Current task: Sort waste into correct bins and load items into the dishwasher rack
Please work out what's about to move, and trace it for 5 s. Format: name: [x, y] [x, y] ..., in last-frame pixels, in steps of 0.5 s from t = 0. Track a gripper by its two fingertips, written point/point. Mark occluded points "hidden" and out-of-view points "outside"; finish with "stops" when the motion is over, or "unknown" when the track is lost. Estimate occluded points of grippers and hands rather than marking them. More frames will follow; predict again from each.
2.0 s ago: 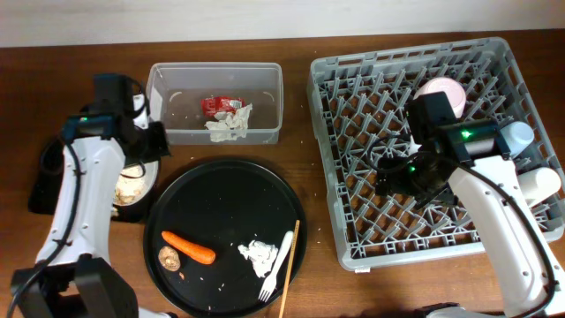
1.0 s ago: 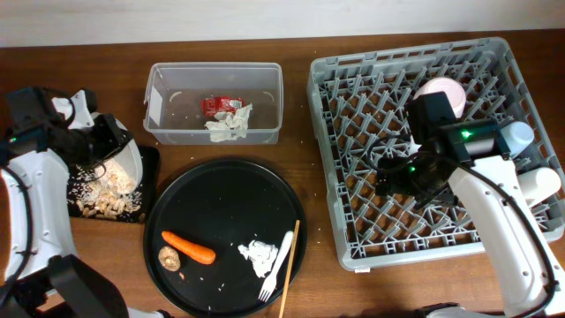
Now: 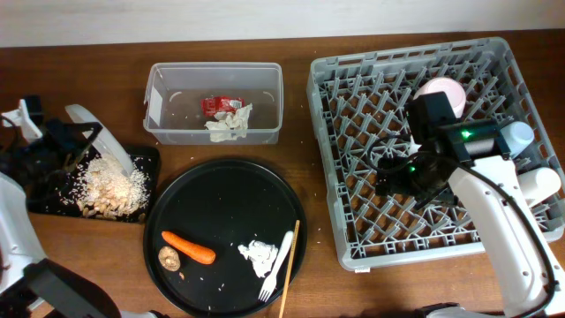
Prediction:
grey plate: [100, 140] [96, 132] [130, 144] [181, 172] [231, 199] [250, 209] [250, 209] [249, 202] [249, 193] [316, 151] [442, 81]
robot's left gripper: [100, 125]/[100, 125] [83, 118]/[83, 118] [96, 129]/[96, 129] [239, 197]/[239, 197] [272, 214]/[297, 219] [145, 214]/[190, 197] [127, 221]/[170, 198] stops
robot's right gripper: [381, 190]/[427, 198] [381, 190]/[427, 198] [382, 191]/[427, 199] [381, 192]/[428, 200] [381, 192]/[428, 200] [304, 200]/[343, 182] [271, 212]/[301, 209] [272, 215]/[295, 213] [280, 211]/[281, 211] [377, 105]/[377, 105] [449, 87]/[449, 87]

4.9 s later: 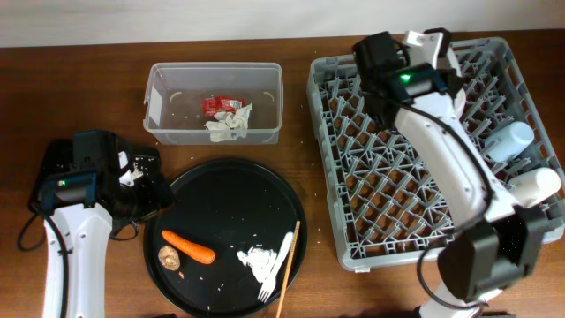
grey plate: [451, 78] [405, 92] [388, 106] stops
orange carrot: [189, 248] [189, 248] [189, 248] [189, 248] [189, 248] [190, 246] [189, 243] [148, 203] [100, 200] [91, 202] [92, 202]
brown mushroom-like food scrap: [169, 259] [169, 259] [169, 259] [169, 259] [168, 259] [168, 257] hidden [173, 234] stops
robot's left gripper: [127, 221]/[170, 198] [127, 220]/[170, 197] [127, 220]/[170, 197] [129, 220]/[171, 197] [172, 251]/[211, 228] [183, 260]/[214, 230] [190, 251]/[203, 239] [166, 200]/[175, 193] [93, 201]/[98, 192] [85, 208]/[106, 172] [157, 238]/[196, 218]
robot's right gripper: [459, 84]/[459, 84] [424, 102]/[428, 101] [373, 120]/[390, 116] [433, 137]/[473, 151] [406, 183]/[442, 193] stops

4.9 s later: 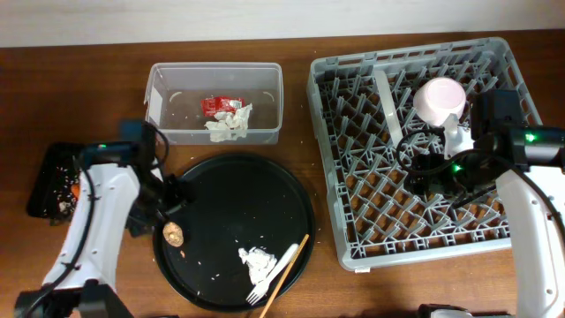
brown mushroom-like food scrap: [173, 234] hidden [178, 231] [179, 228] [175, 222] hidden hidden hidden [85, 162] stops
crumpled white napkin: [258, 264] [258, 264] [256, 266] [256, 266] [256, 266] [256, 266] [256, 266] [256, 266] [257, 267] [243, 218] [225, 156]
robot's left gripper: [153, 227]/[192, 205] [171, 247]/[195, 234] [172, 238]/[192, 227] [169, 234]/[193, 222] [170, 220]/[182, 214] [84, 171]/[93, 162] [70, 197]/[93, 169] [162, 184]/[194, 166] [228, 253]/[268, 253] [241, 265]/[258, 265] [220, 137]/[220, 137]

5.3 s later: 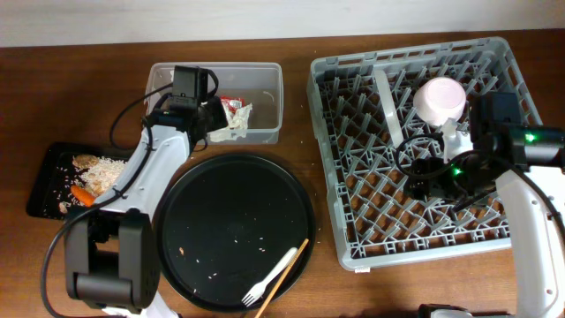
white plastic fork: [269, 277] [269, 277] [269, 277] [265, 274] [264, 272] [263, 271] [261, 267] [259, 265] [259, 265] [259, 266] [252, 264]
wooden chopstick: [281, 281] [281, 281] [281, 281] [277, 279] [275, 278] [271, 275] [260, 272] [260, 270] [268, 269] [269, 268] [276, 250]
robot's left gripper: [200, 116]/[220, 110] [175, 182]/[220, 177] [187, 189]/[231, 186] [147, 195]/[190, 179] stops
robot's right gripper: [405, 191]/[442, 197] [382, 200]/[420, 200] [281, 253]/[317, 243] [258, 286]/[295, 284] [262, 267]/[296, 264] [255, 272]/[288, 268] [262, 258]/[280, 256] [275, 226]/[290, 224] [278, 250]/[292, 248] [264, 272]/[277, 271] [267, 271]/[268, 271]

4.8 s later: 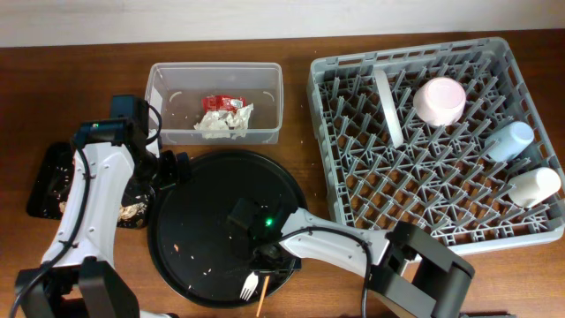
white plastic fork: [259, 266] [243, 261] [243, 261] [243, 261] [243, 261] [246, 260] [278, 239] [331, 205] hidden hidden hidden
wooden chopstick: [269, 268] [287, 223] [322, 205] [350, 191] stops
robot's left gripper: [148, 198]/[191, 182] [148, 198]/[191, 182] [148, 198]/[191, 182] [148, 199]/[191, 182] [148, 198]/[191, 182] [148, 198]/[191, 182] [148, 198]/[191, 181] [148, 198]/[191, 181] [148, 198]/[191, 181] [178, 187]/[221, 180] [159, 190]/[207, 188]
robot's right gripper: [266, 272]/[272, 272] [289, 237]/[289, 237] [359, 200]/[360, 200] [345, 204]/[365, 202] [252, 246]/[273, 239] [239, 265]/[260, 259] [251, 261]/[256, 260] [300, 210]/[307, 209] [352, 199]/[360, 198] [346, 167]/[379, 168] [401, 189]/[448, 194]

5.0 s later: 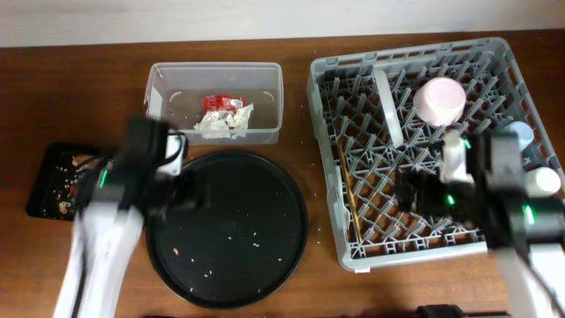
robot's left gripper: [163, 194]/[210, 191] [135, 224]/[189, 227] [136, 229]/[190, 232] [137, 230]/[191, 233] [137, 230]/[191, 233] [137, 230]/[191, 233] [143, 221]/[192, 221] [153, 200]/[201, 204] stops
robot's right gripper: [396, 188]/[443, 193] [417, 210]/[469, 213] [417, 213]/[469, 215] [406, 183]/[454, 180] [393, 194]/[439, 190] stops

